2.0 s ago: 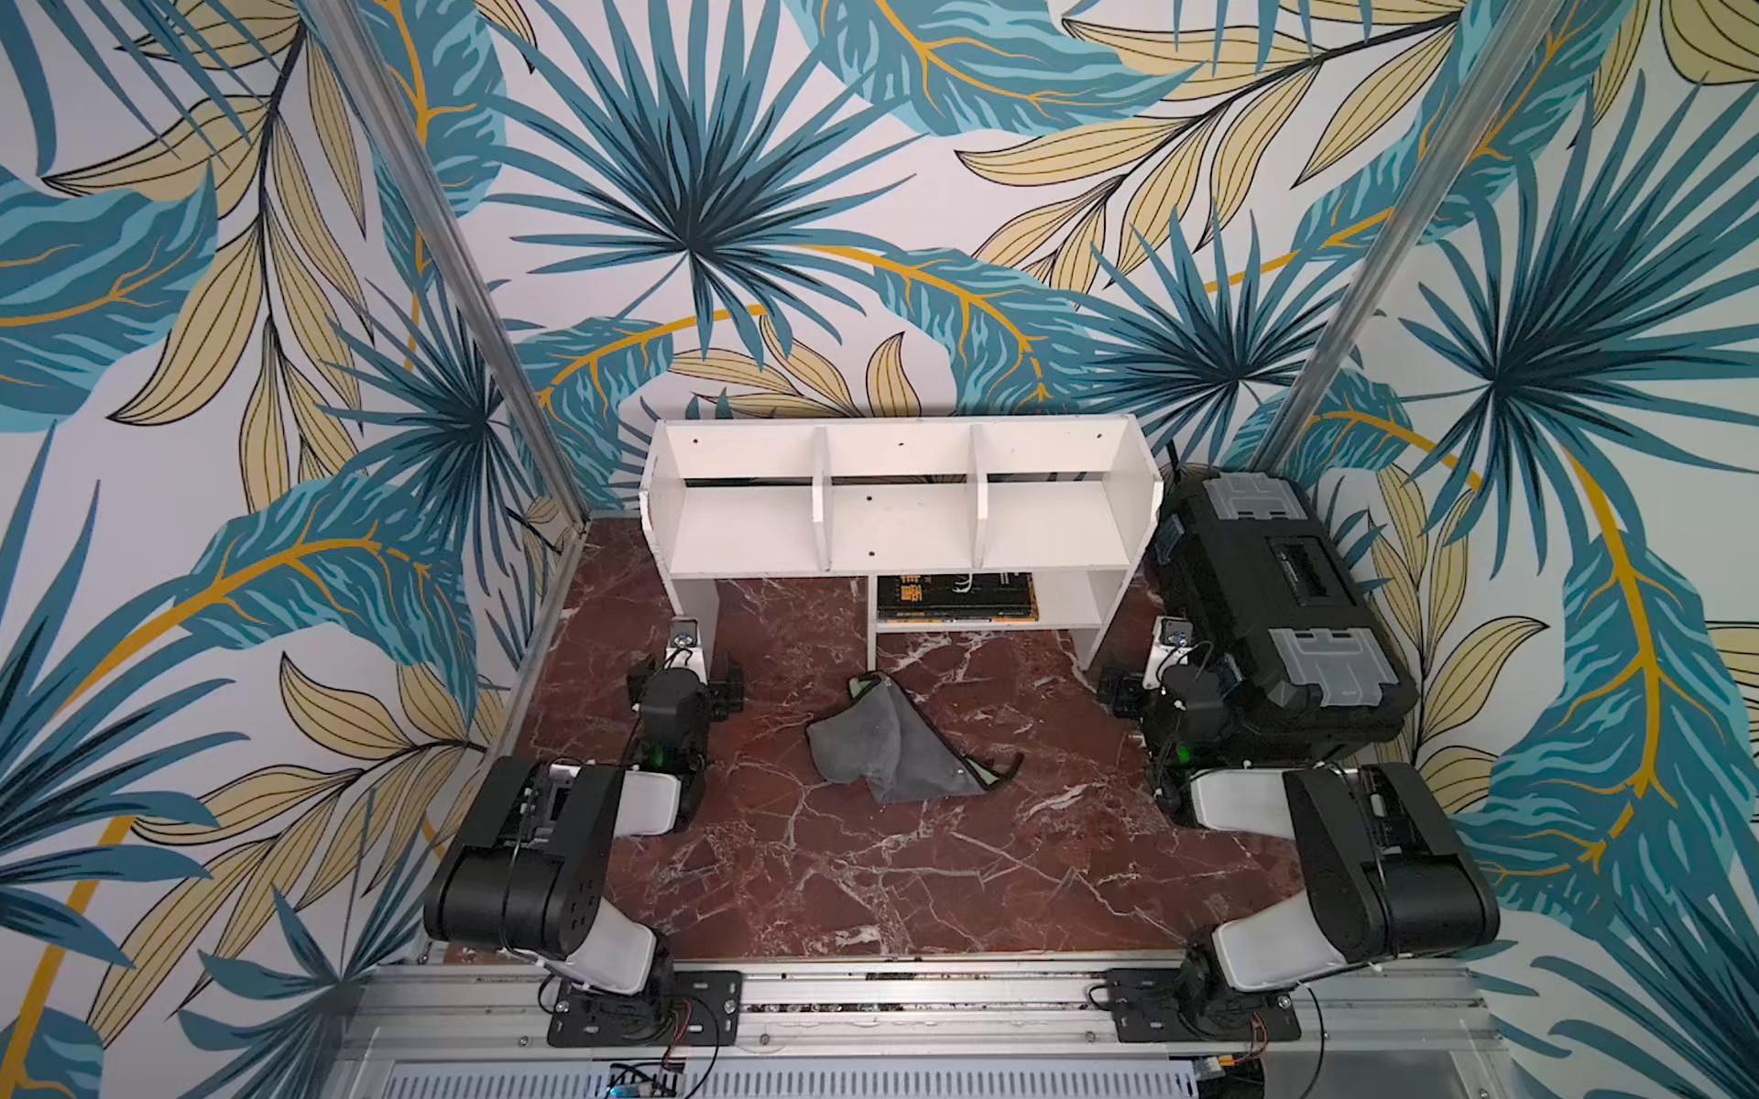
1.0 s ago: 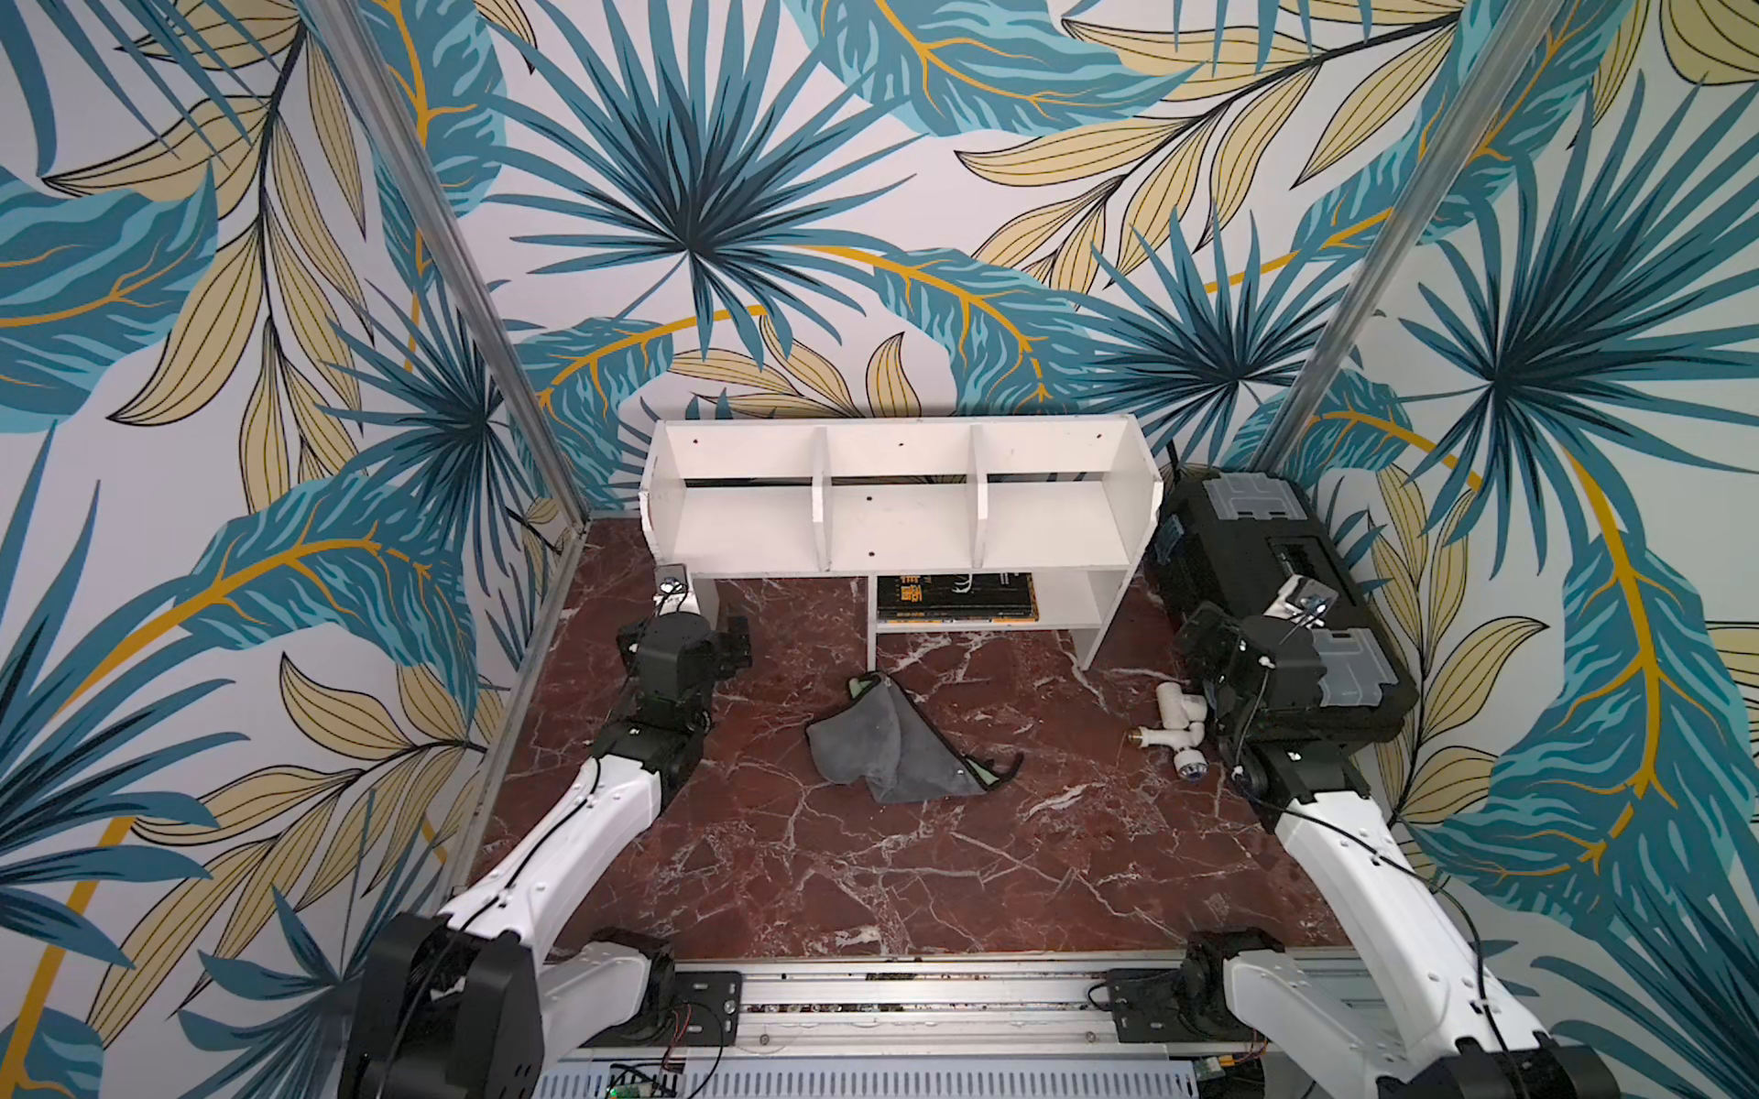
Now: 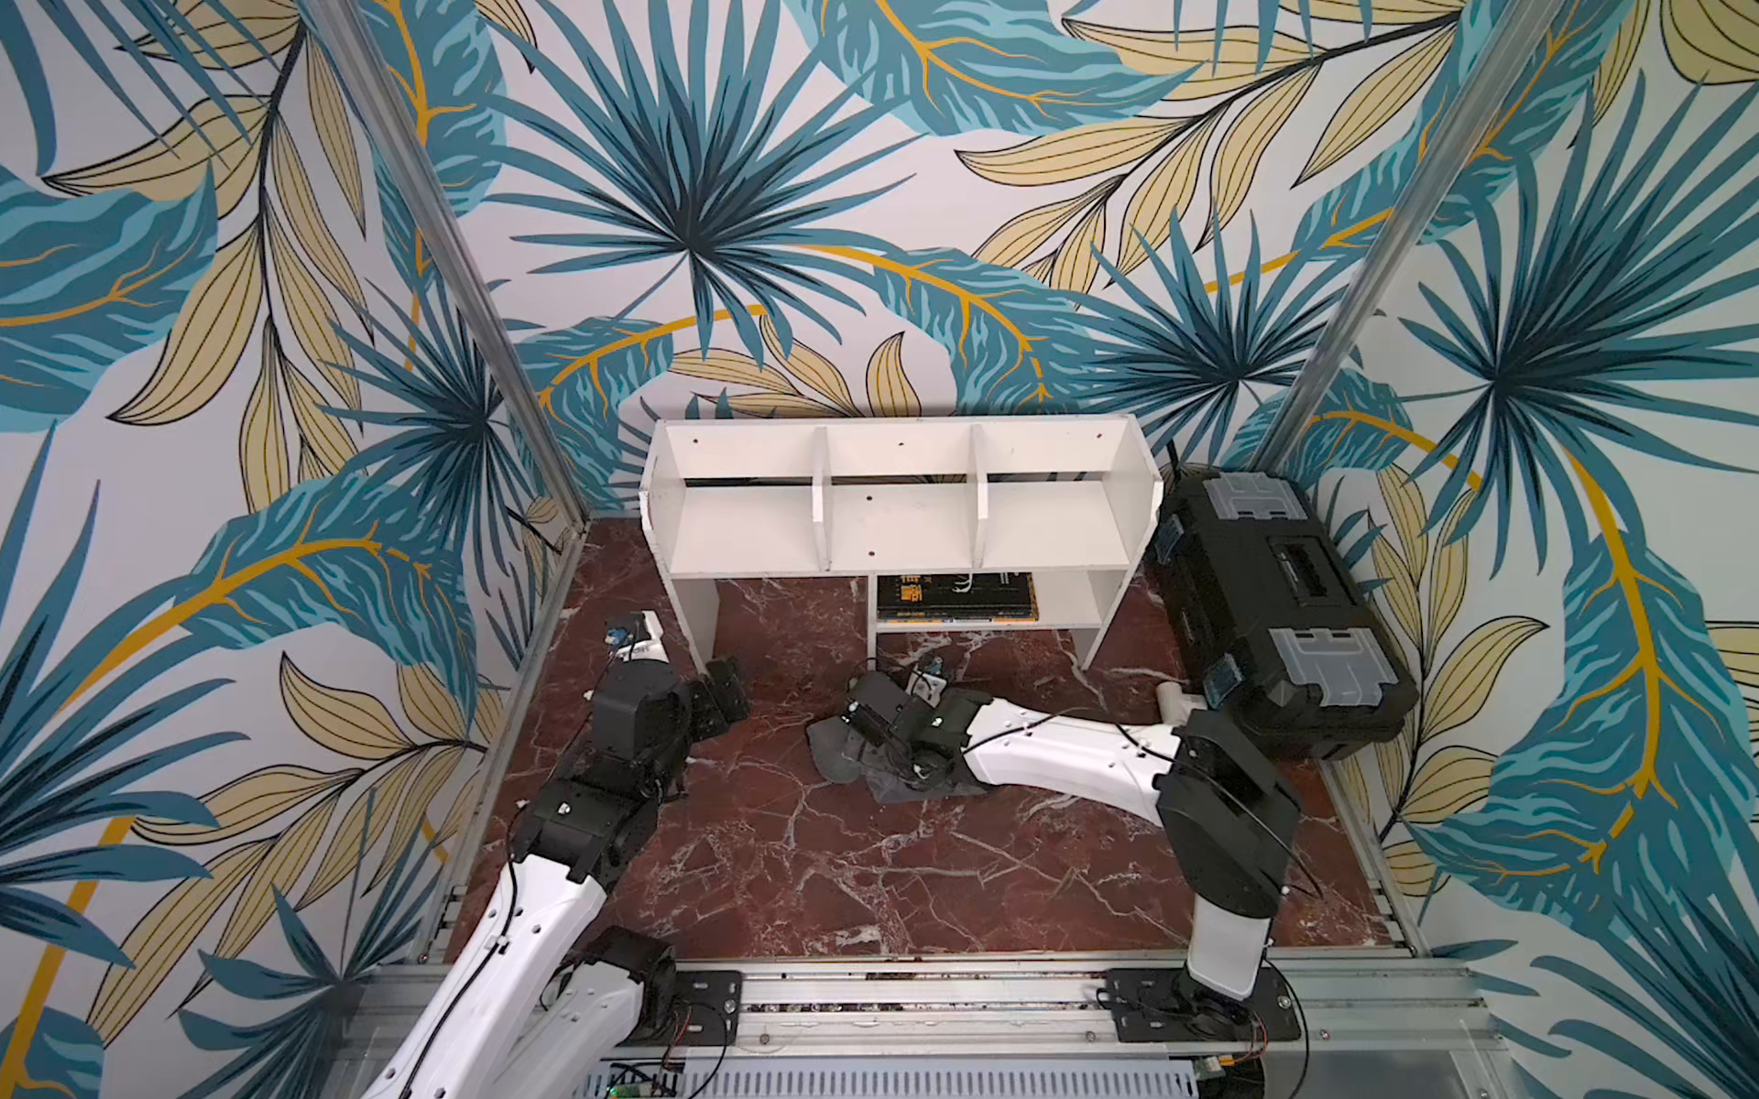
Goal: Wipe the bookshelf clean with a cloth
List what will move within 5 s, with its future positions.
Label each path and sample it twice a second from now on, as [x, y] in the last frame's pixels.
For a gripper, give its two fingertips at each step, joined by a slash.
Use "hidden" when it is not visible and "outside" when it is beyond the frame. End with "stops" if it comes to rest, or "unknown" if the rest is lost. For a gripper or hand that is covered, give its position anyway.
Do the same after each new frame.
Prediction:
grey cloth: [890, 742] [877, 745] [896, 731] [888, 665] [874, 673] [989, 632] [863, 643] [1055, 651] [1023, 602] [852, 613] [1056, 614]
left gripper: [632, 673]/[731, 665] [610, 610]/[698, 596] [602, 500]/[682, 486] [621, 514]/[682, 506] [643, 519]/[679, 517] [632, 514]/[657, 514] [616, 506]/[640, 506] [627, 511]/[649, 511] stops
right gripper: [852, 756]/[874, 698] [858, 747]/[866, 734] [904, 750]/[915, 742] [896, 684]/[907, 676] [879, 684]/[890, 676] [995, 646]/[1006, 637] [869, 657]/[877, 646] [1064, 659]/[1075, 651] [1033, 618]/[1044, 607] [844, 624]/[855, 613] [1062, 628]/[1073, 617]

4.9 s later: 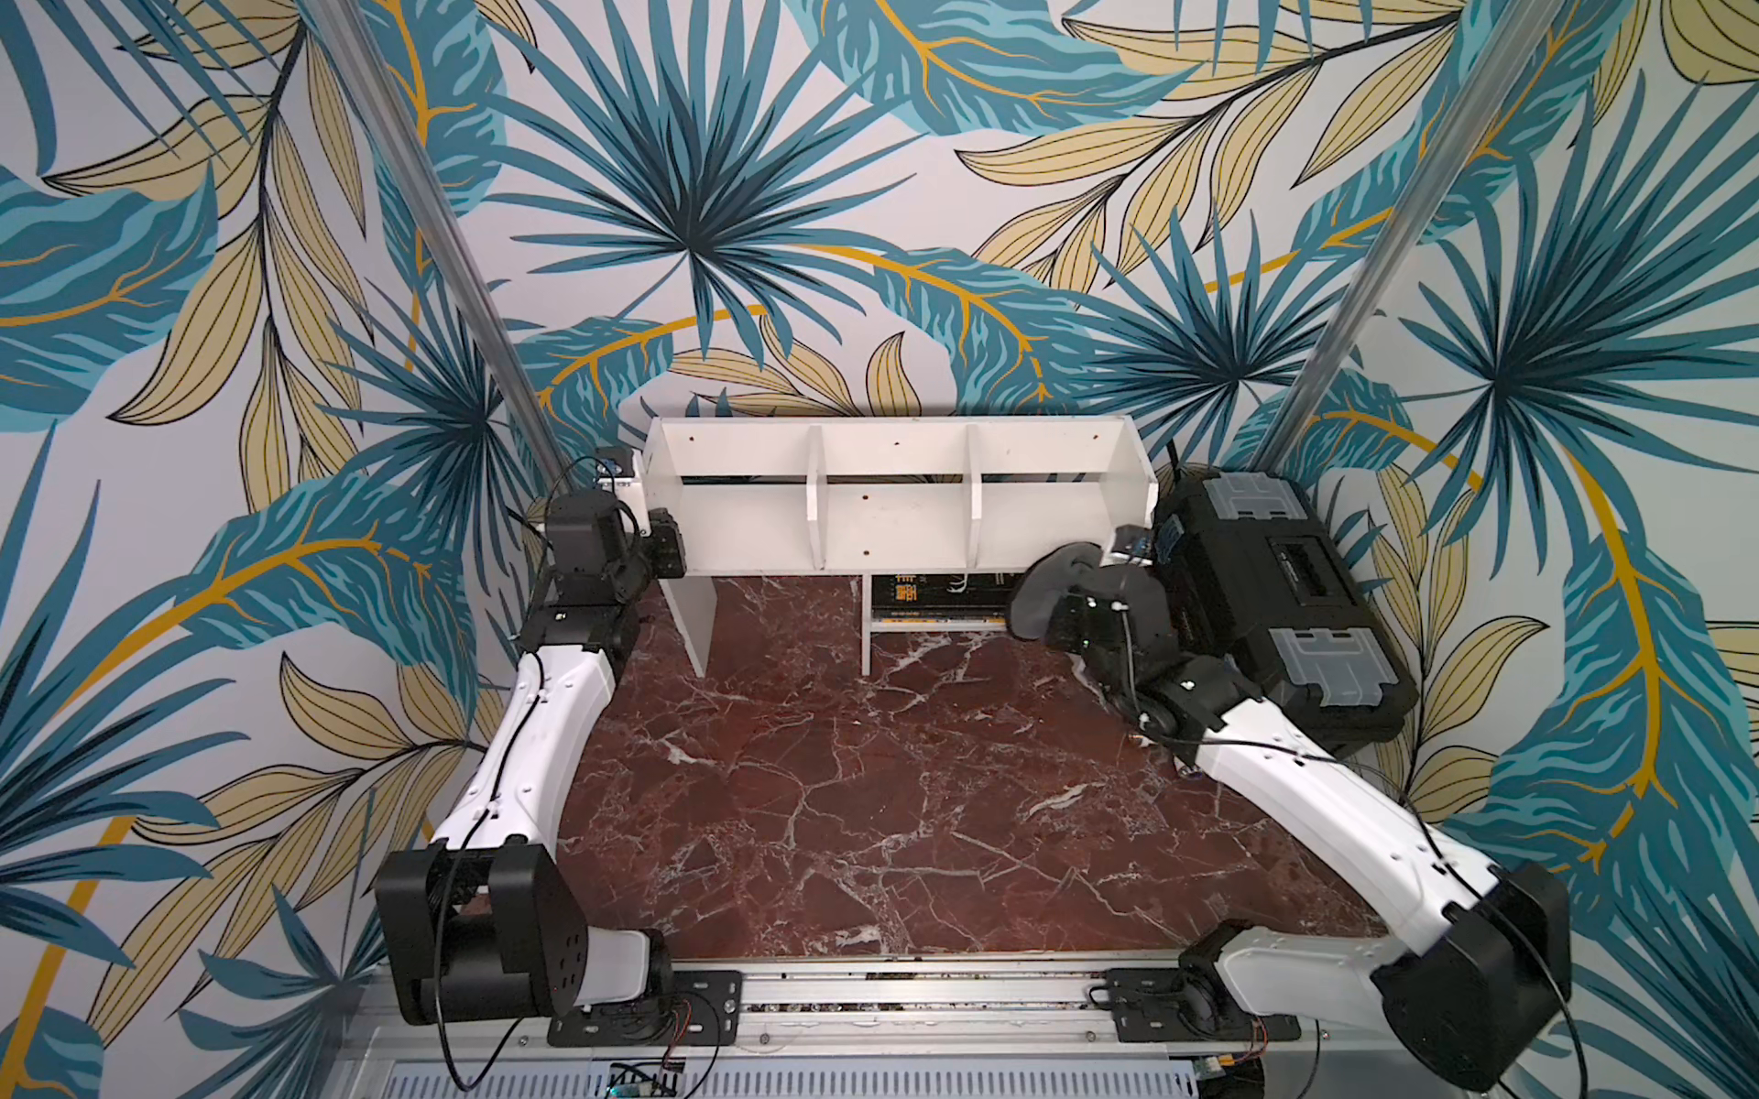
grey cloth: [1053, 596] [1069, 687] [1080, 635] [1020, 665] [871, 646] [838, 622] [783, 613] [701, 615] [680, 664] [667, 629] [676, 660]
right gripper: [1058, 613]/[1069, 602] [1077, 690]/[1088, 679] [1088, 643]/[1099, 632] [1023, 670]/[1033, 659] [874, 654]/[885, 643] [849, 636]/[857, 625] [792, 629]/[801, 618] [706, 632]/[715, 621] [686, 675]/[694, 664] [675, 636]/[683, 623] [684, 670]/[693, 658]

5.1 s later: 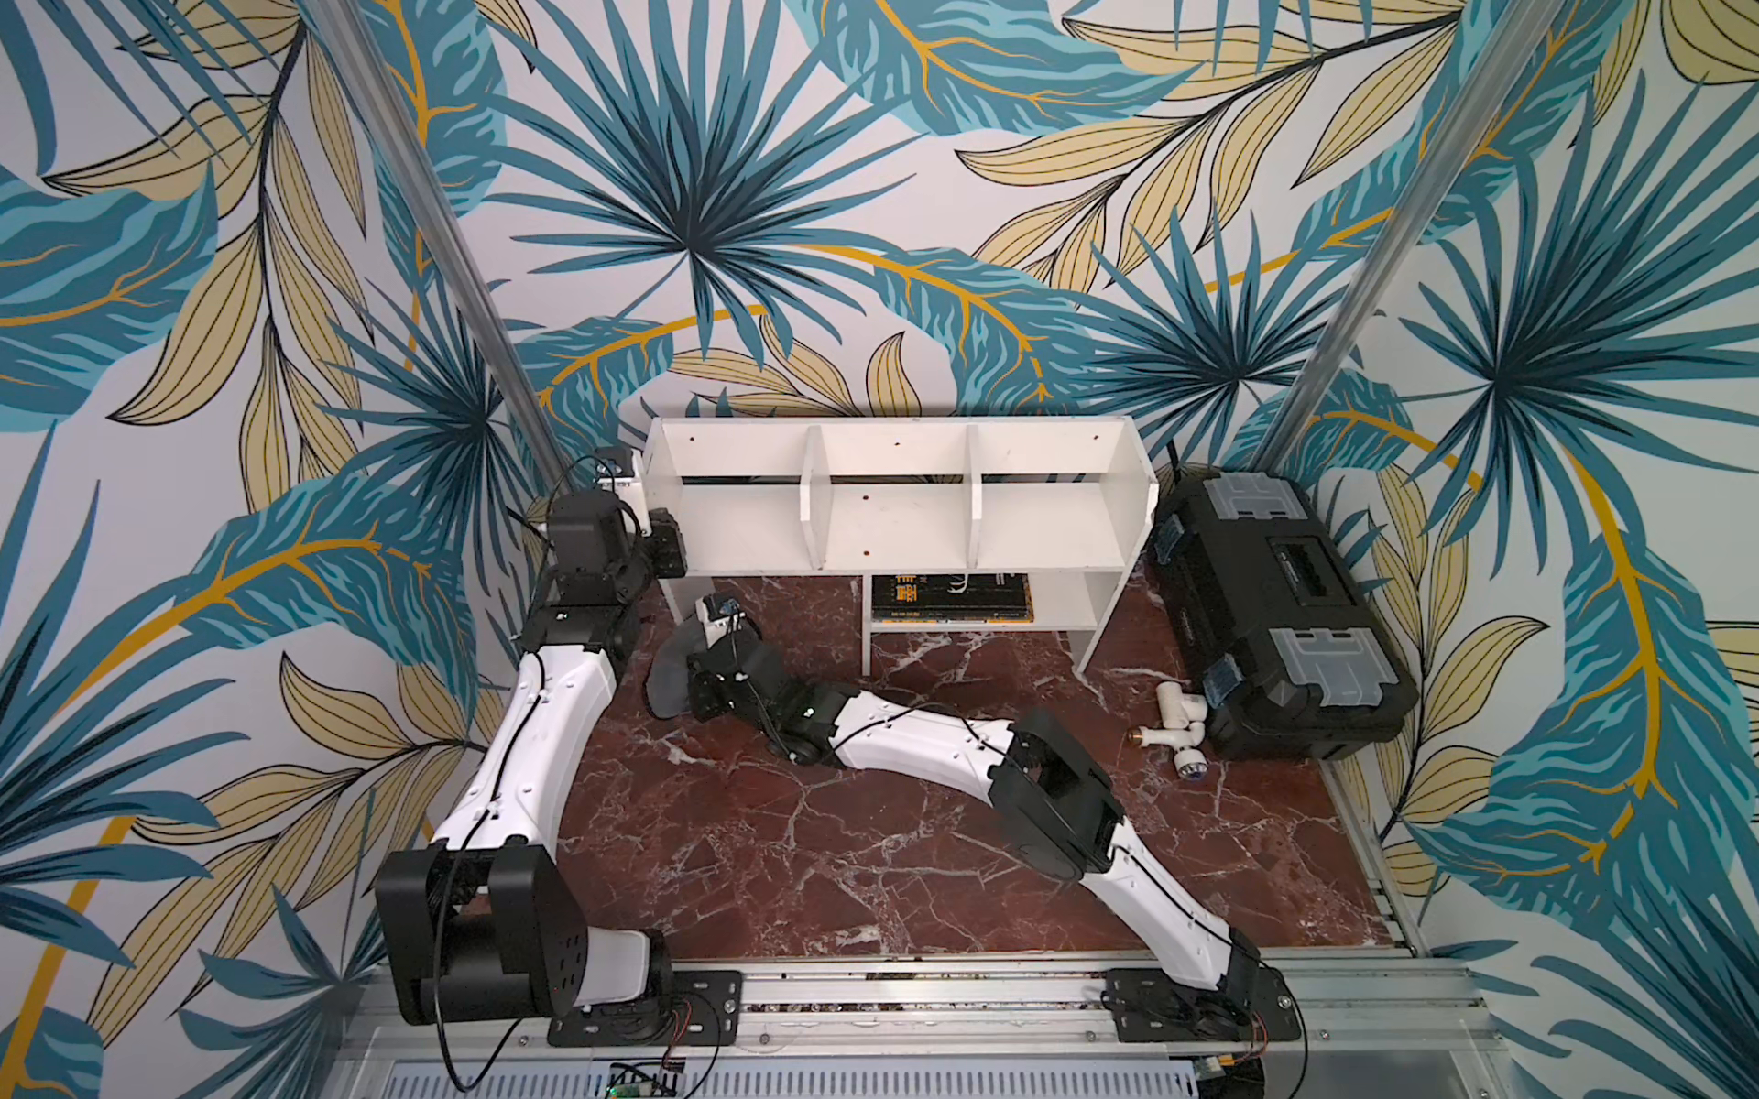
grey cloth: [679, 670] [793, 620] [938, 582] [1077, 486] [1044, 536] [1028, 544] [1019, 539] [1022, 518] [1035, 531] [1037, 473] [1052, 496]
right gripper: [687, 681]/[695, 670] [806, 636]/[815, 622] [953, 599]/[960, 587] [1088, 503]/[1094, 489] [1064, 536]/[1069, 522] [1044, 547]/[1050, 533] [1028, 547]/[1034, 533] [1033, 525]/[1038, 511] [1049, 541]/[1054, 527] [1046, 484]/[1052, 470] [1058, 509]/[1063, 495]

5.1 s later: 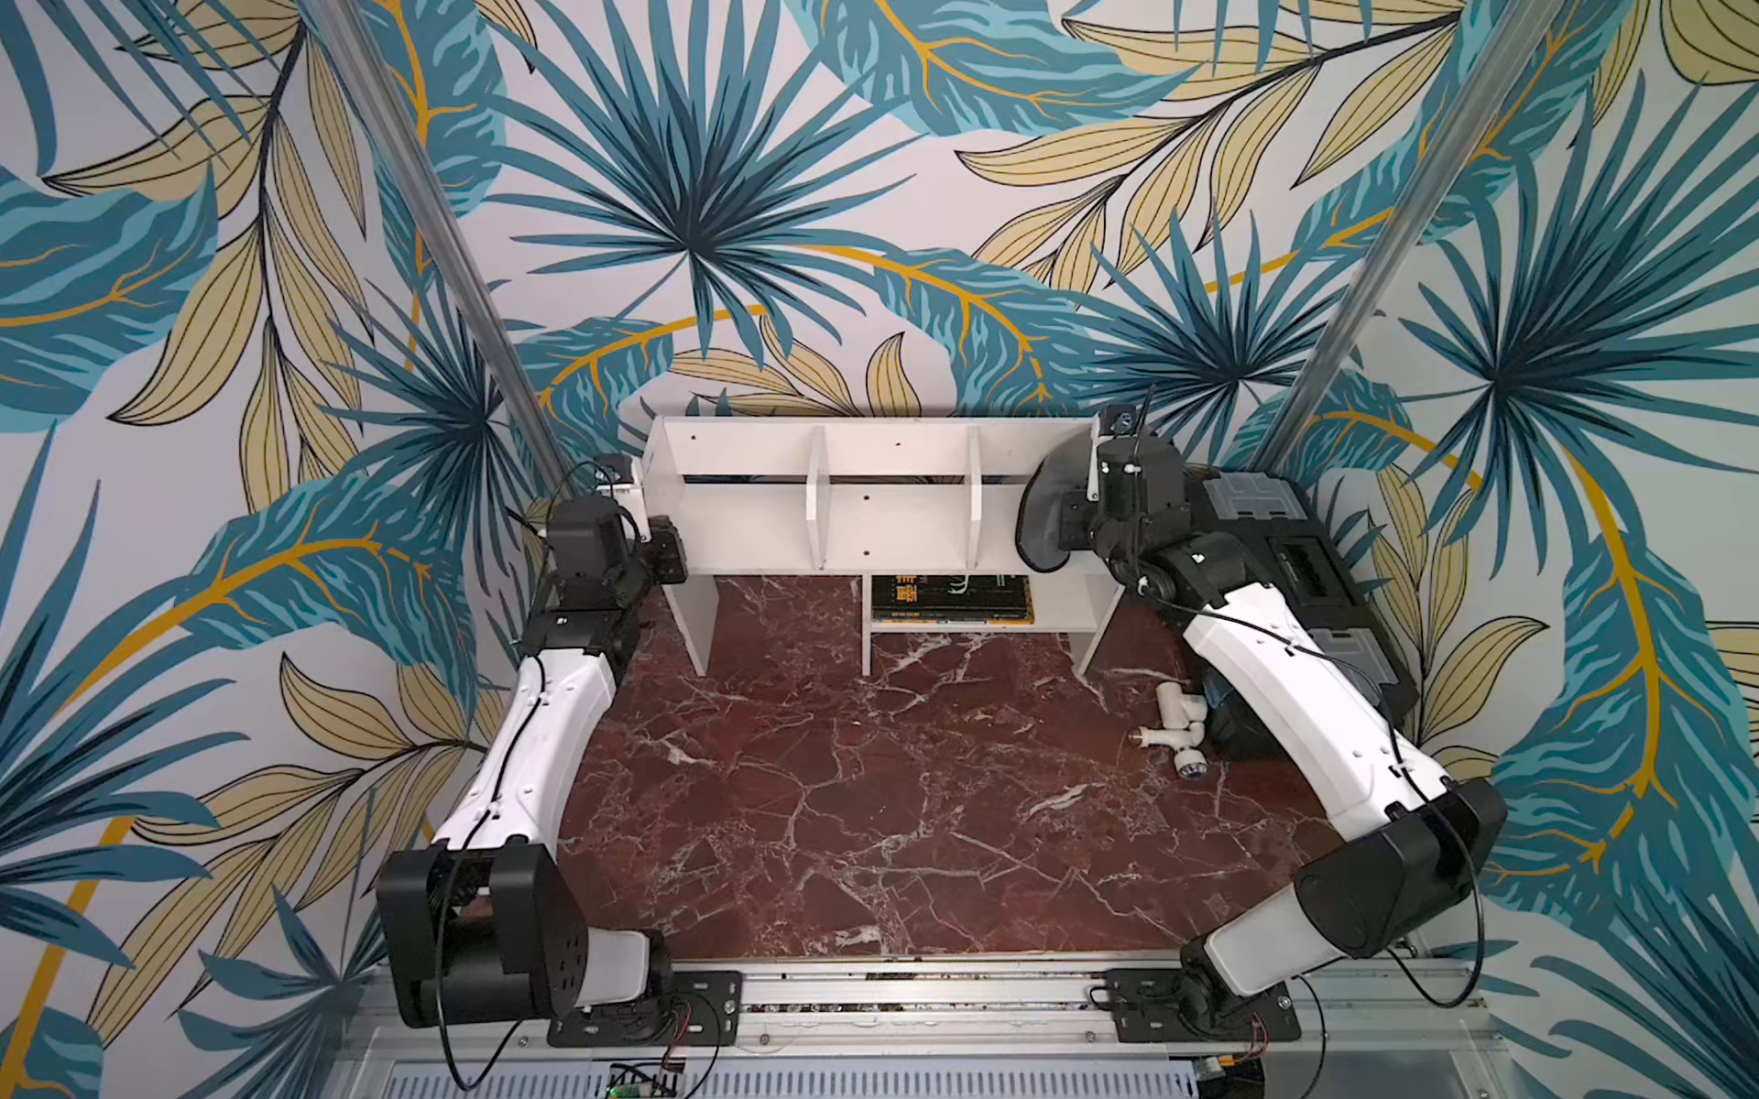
grey cloth: [1055, 506] [1047, 527] [1039, 504] [1039, 519] [1022, 475] [1017, 517] [1022, 522] [1018, 509] [1063, 492] [1026, 511] [1016, 505]
right gripper: [1061, 519]/[1066, 506] [1054, 535]/[1060, 521] [1046, 511]/[1052, 497] [1048, 530]/[1053, 516] [1025, 489]/[1031, 475] [1023, 531]/[1028, 517] [1033, 533]/[1039, 519] [1016, 515]/[1022, 501] [1054, 502]/[1059, 489] [1023, 524]/[1029, 511] [1019, 517]/[1024, 504]

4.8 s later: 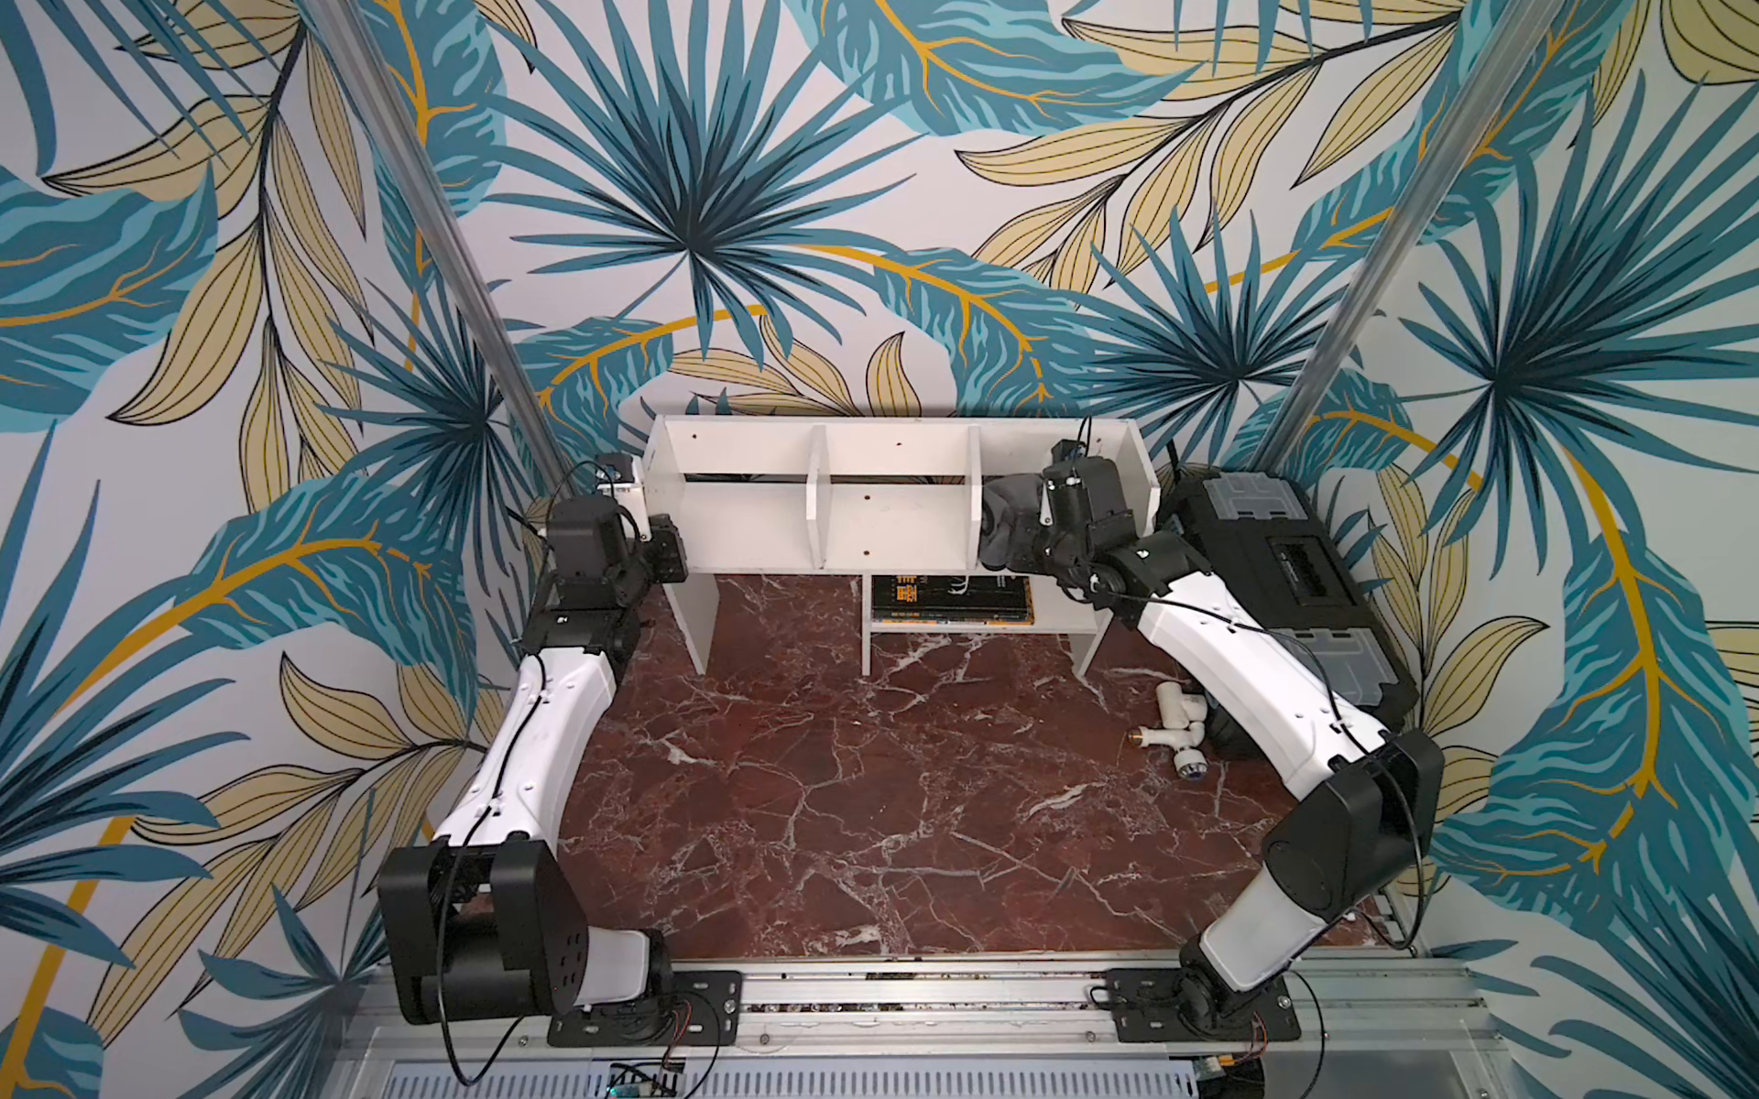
grey cloth: [1014, 522] [1018, 487] [1023, 509] [990, 469] [888, 509] [892, 516] [876, 476] [905, 511] [876, 524] [882, 484] [871, 521]
right gripper: [1017, 536]/[1023, 522] [1021, 497]/[1026, 483] [1031, 515]/[1036, 502] [1003, 485]/[1009, 471] [893, 515]/[901, 504] [882, 519]/[890, 508] [875, 489]/[883, 478] [887, 517]/[895, 506] [883, 522]/[891, 511] [885, 495]/[893, 484] [875, 539]/[883, 528]

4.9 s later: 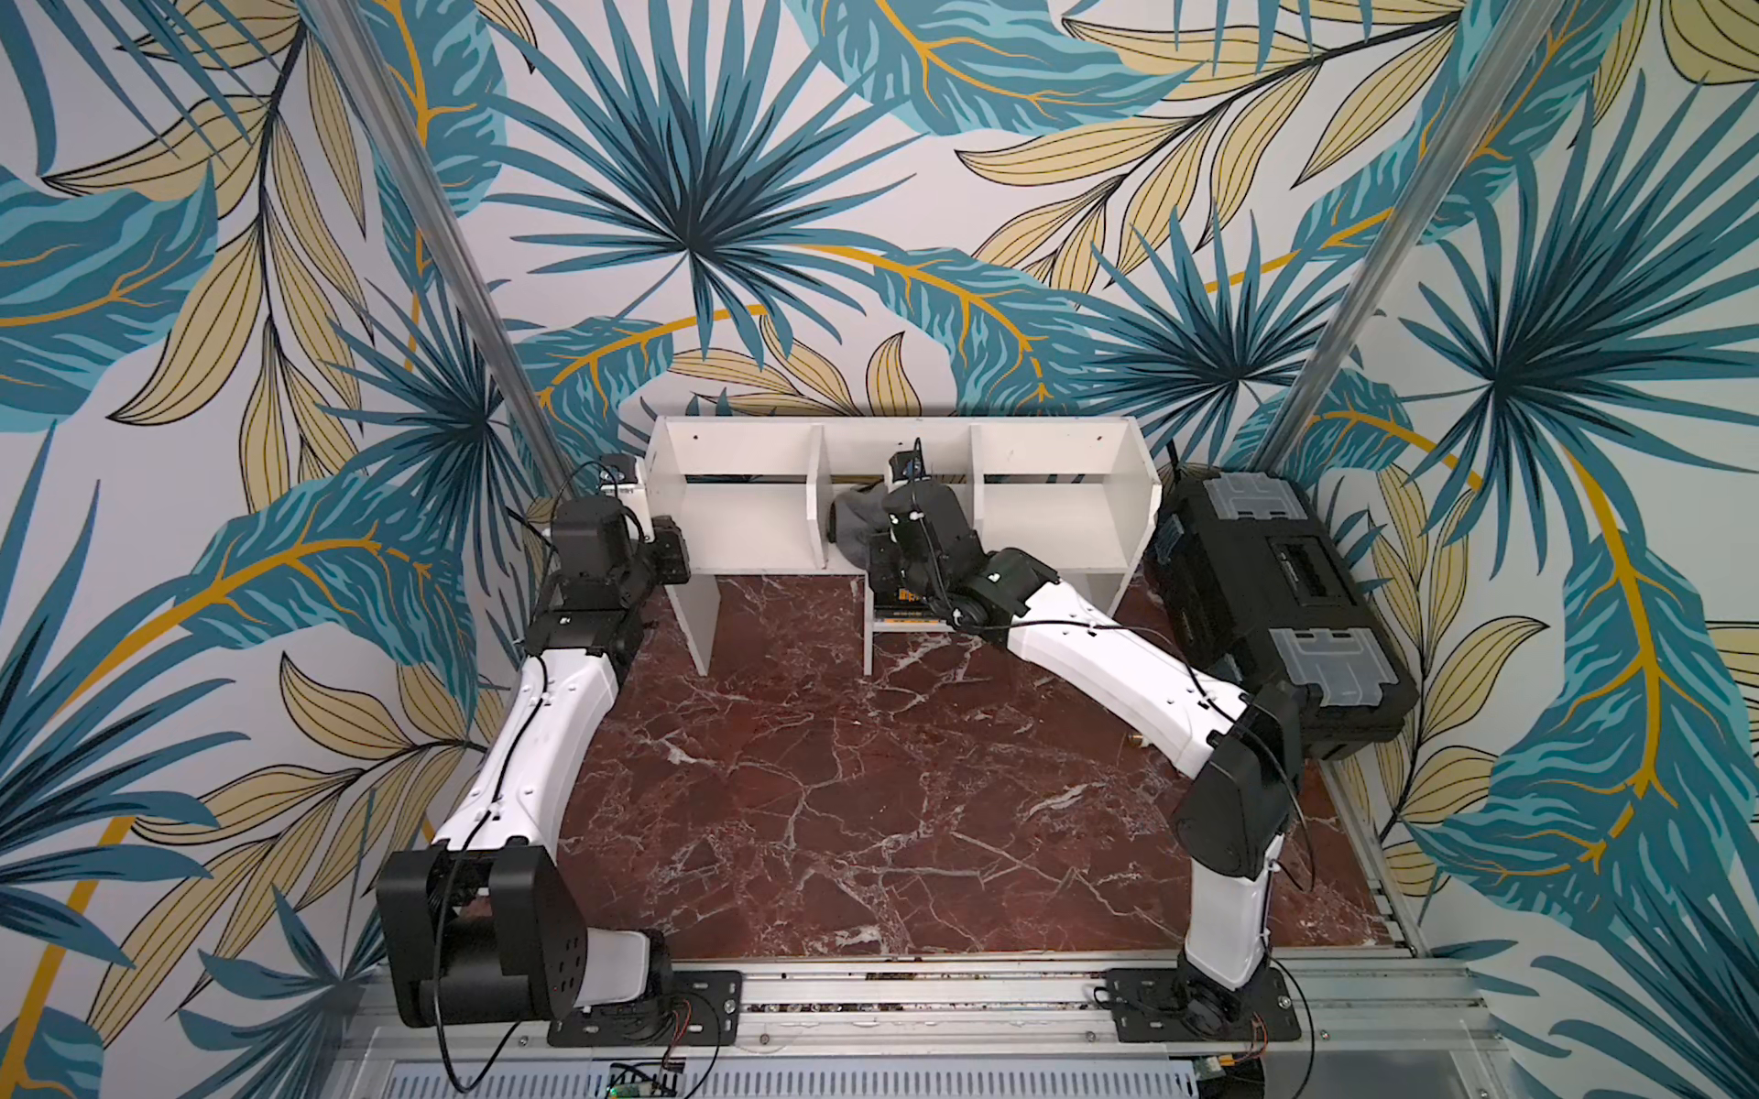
grey cloth: [866, 528] [904, 475] [889, 478] [873, 481] [870, 476] [861, 492] [913, 540] [932, 563] [897, 597] [884, 623] [889, 633]
left gripper: [638, 522]/[660, 522] [638, 522]/[660, 522] [638, 522]/[660, 522] [638, 522]/[660, 522] [638, 522]/[660, 522] [638, 522]/[660, 522] [638, 522]/[660, 522] [616, 500]/[677, 493] [773, 556]/[827, 623] [847, 601]/[893, 676] [870, 640]/[893, 675]
right gripper: [871, 547]/[879, 536] [896, 489]/[904, 478] [881, 492]/[890, 481] [867, 495]/[875, 484] [865, 493]/[873, 482] [858, 508]/[866, 497] [901, 547]/[909, 536] [941, 570]/[947, 562] [911, 598]/[916, 590] [892, 619]/[897, 611] [888, 631]/[894, 623]

